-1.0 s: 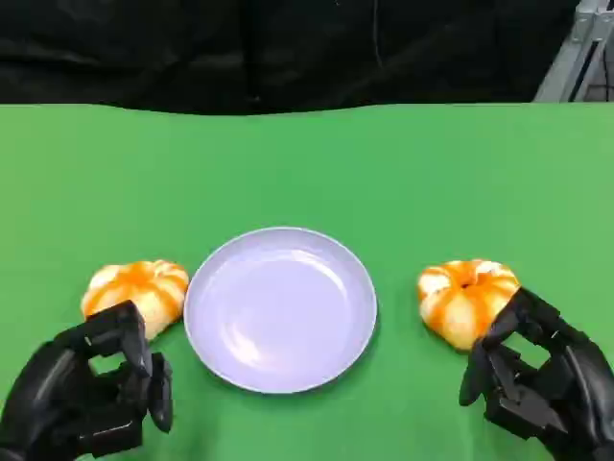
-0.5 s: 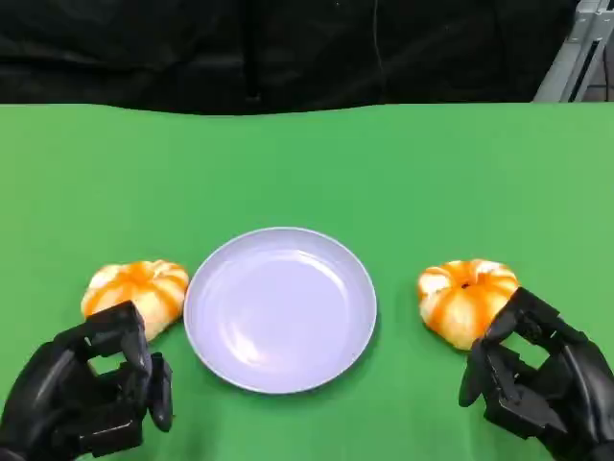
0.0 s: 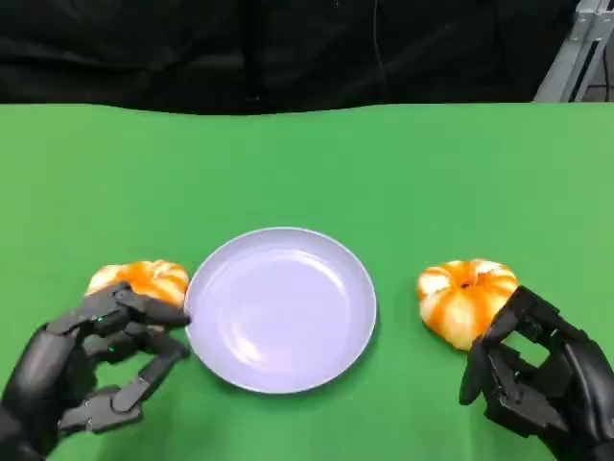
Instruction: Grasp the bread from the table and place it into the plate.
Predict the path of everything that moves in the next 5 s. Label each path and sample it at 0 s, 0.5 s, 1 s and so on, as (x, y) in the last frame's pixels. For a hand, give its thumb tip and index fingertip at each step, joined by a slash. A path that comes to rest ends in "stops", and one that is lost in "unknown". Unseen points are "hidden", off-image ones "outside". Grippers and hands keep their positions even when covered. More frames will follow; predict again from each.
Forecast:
orange-striped round bread: (135, 300) (135, 300) (135, 300) (137, 296) (135, 281) (160, 255) (232, 247) (270, 280) (286, 318) (291, 325) (293, 326)
left robot hand: (184, 352)/(188, 320) (155, 333)/(164, 231) (136, 329)/(156, 266) (139, 327)/(159, 268) (144, 314)/(152, 260) (171, 293)/(174, 238) (238, 291)/(244, 232) (261, 321)/(286, 264) (258, 339)/(303, 273) (238, 332)/(277, 285) (213, 320)/(242, 300)

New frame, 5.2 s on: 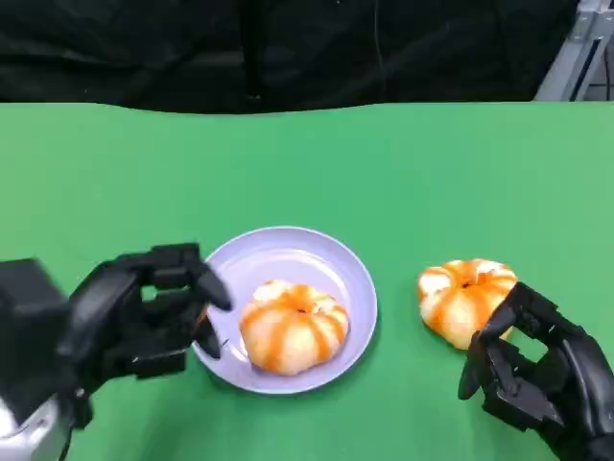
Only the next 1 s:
left robot hand: (203, 315)/(228, 306) (178, 336)/(200, 356) (152, 358)/(171, 406)

